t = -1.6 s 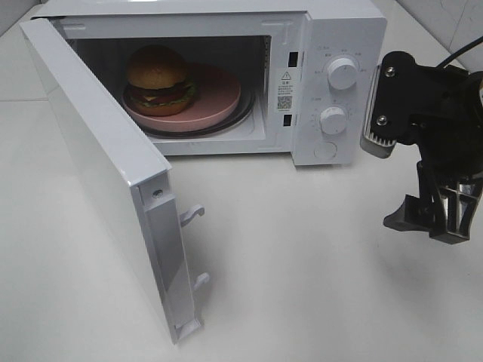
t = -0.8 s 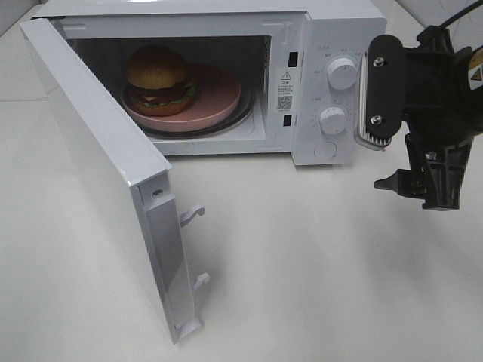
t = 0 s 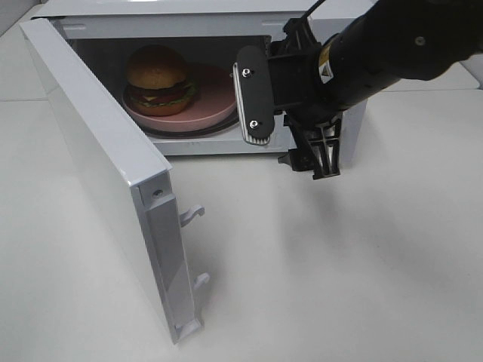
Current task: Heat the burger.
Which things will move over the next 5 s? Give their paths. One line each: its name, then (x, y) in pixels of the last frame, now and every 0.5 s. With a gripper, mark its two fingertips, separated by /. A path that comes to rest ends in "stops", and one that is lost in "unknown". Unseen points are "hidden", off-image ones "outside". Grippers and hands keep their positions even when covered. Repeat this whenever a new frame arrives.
pink plate: (182, 97) (182, 97) (182, 97) (182, 97) (182, 97) (182, 97) (185, 96) (202, 95) stops
burger: (159, 81) (159, 81) (159, 81) (159, 81) (159, 81) (159, 81) (162, 79) (177, 80) (177, 82) stops
right gripper: (278, 160)/(270, 81) (250, 157)/(242, 82) (223, 153)/(216, 83) (205, 150)/(198, 85) (195, 149)/(189, 88) (193, 154)/(187, 94) (189, 132)/(188, 121) (195, 130)/(194, 121) (201, 132)/(199, 123) (207, 133)/(204, 125) (210, 134)/(207, 125)

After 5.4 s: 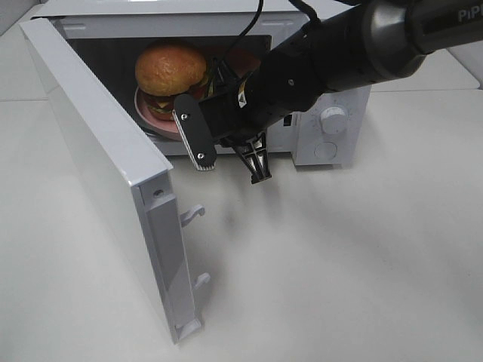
pink plate: (202, 93) (205, 101) (219, 113) (252, 127) (307, 147) (349, 161) (400, 165) (431, 164) (456, 163) (472, 151) (478, 174)
burger: (173, 81) (174, 91) (187, 103) (219, 112) (272, 124) (313, 132) (367, 129) (412, 132) (455, 137) hidden hidden
right gripper: (211, 133)/(208, 124) (223, 142)/(220, 133) (246, 156)/(242, 146) (283, 174)/(279, 164) (339, 197)/(335, 185) (384, 216)/(380, 203) (412, 235)/(412, 214) outside outside outside outside

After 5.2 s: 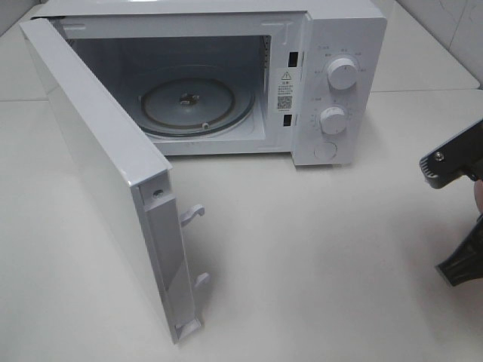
pink plate: (479, 195) hidden hidden hidden hidden (481, 255) hidden (481, 255) stops
right gripper: outside outside outside outside (460, 280)/(471, 255) (436, 248)/(434, 208) outside outside outside outside outside

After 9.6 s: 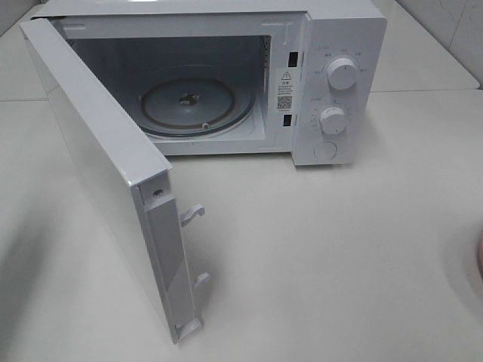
white microwave door: (108, 164) (108, 164) (108, 164) (108, 164) (108, 164) (144, 144) (172, 112) (174, 98) stops
left gripper: outside outside outside outside (50, 105)/(52, 117) (77, 98)/(80, 110) (115, 93)/(117, 105) (145, 85)/(147, 97) (170, 73)/(171, 85) (197, 75)/(198, 87) (229, 79)/(229, 90)

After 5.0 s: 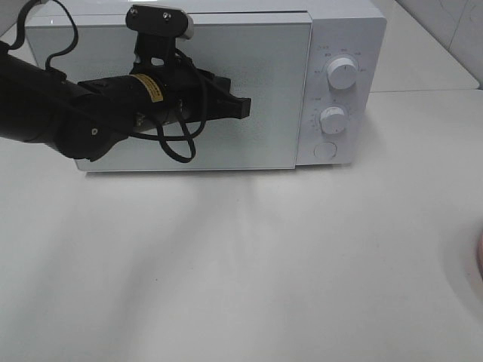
left gripper: (229, 79)/(229, 90) (233, 75)/(234, 85) (211, 60)/(249, 81) (168, 52)/(230, 90) (95, 92)/(172, 129) (17, 156)/(92, 173) (0, 124)/(5, 135) outside outside outside outside

